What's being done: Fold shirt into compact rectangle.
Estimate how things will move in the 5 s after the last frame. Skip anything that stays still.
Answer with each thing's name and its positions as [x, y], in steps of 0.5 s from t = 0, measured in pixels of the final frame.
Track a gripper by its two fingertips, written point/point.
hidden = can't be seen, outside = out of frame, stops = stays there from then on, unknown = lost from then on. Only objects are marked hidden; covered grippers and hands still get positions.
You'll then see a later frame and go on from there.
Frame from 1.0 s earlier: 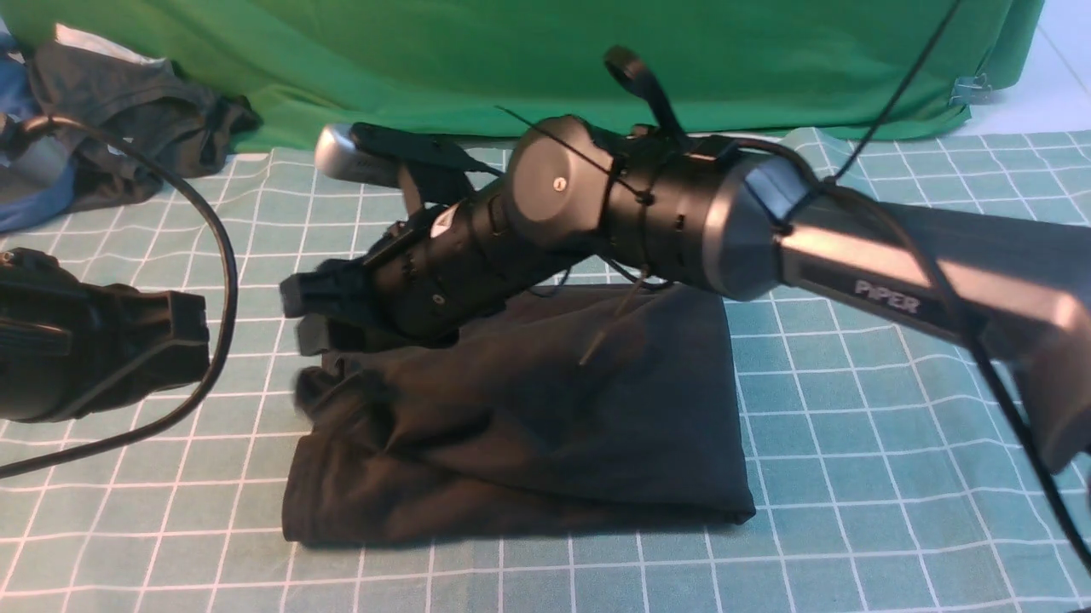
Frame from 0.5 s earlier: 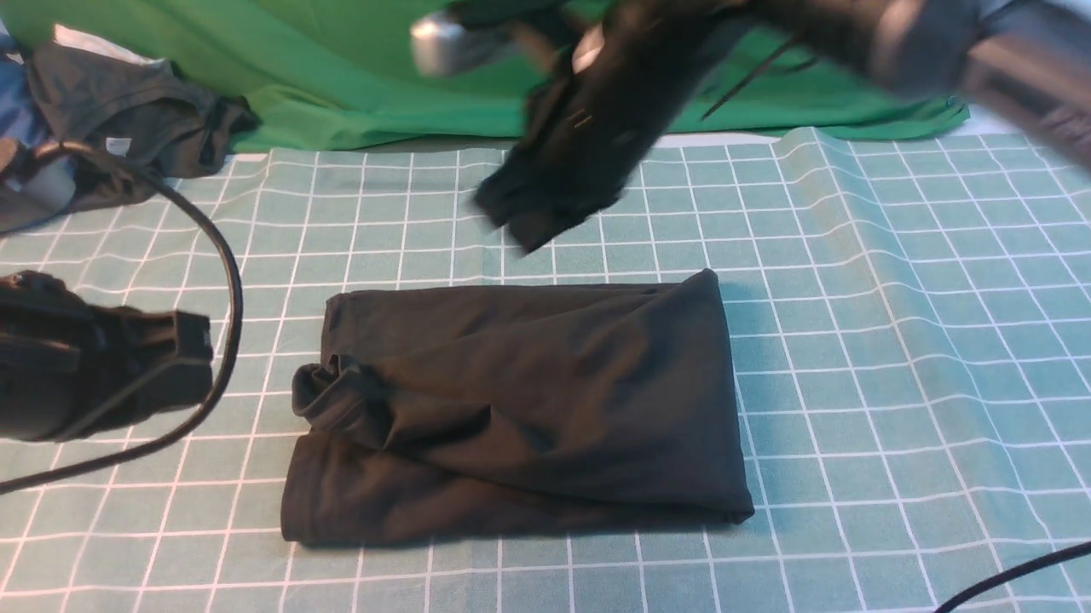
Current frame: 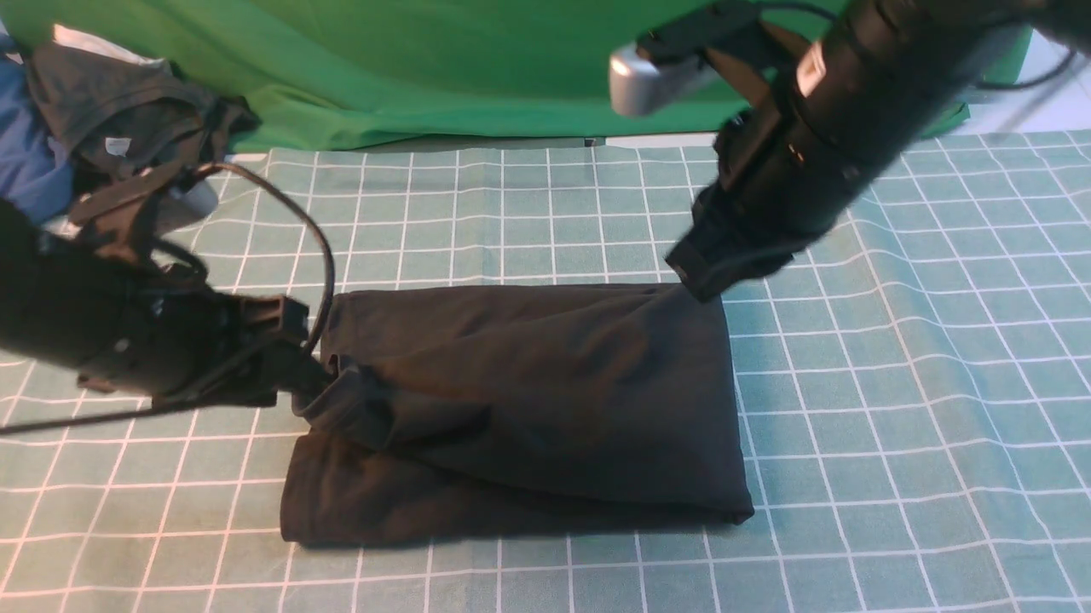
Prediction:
robot's left gripper: [279, 388]/[312, 380] [325, 381]/[388, 376] [342, 421]/[345, 421] [293, 419]/[295, 420] [228, 425]/[285, 436] [347, 323]/[352, 323] [368, 467]/[369, 467] [350, 422]/[350, 422] [323, 493]/[323, 493] [287, 386]/[288, 386] [56, 325]/[57, 325]
robot's right gripper: [695, 286]/[697, 284] [706, 333]/[708, 331] [703, 328]/[705, 326] [697, 320]/[699, 318] [693, 315]/[695, 314] [696, 313]/[698, 312] [733, 479]/[735, 477] [715, 426]/[717, 424] [686, 474]/[688, 472] [804, 266]/[807, 264] outside

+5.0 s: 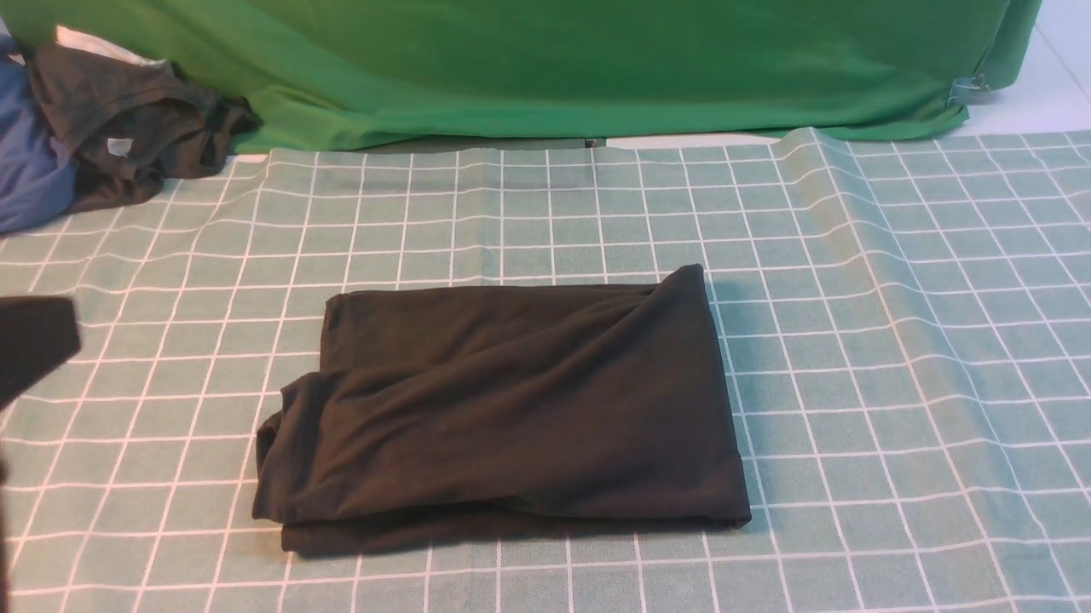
robot's left gripper: [56, 325]/[57, 325] [157, 518]/[158, 519] [148, 441]/[150, 442] [135, 429]/[136, 429] [44, 484]/[46, 484] [56, 516]/[58, 516] stops

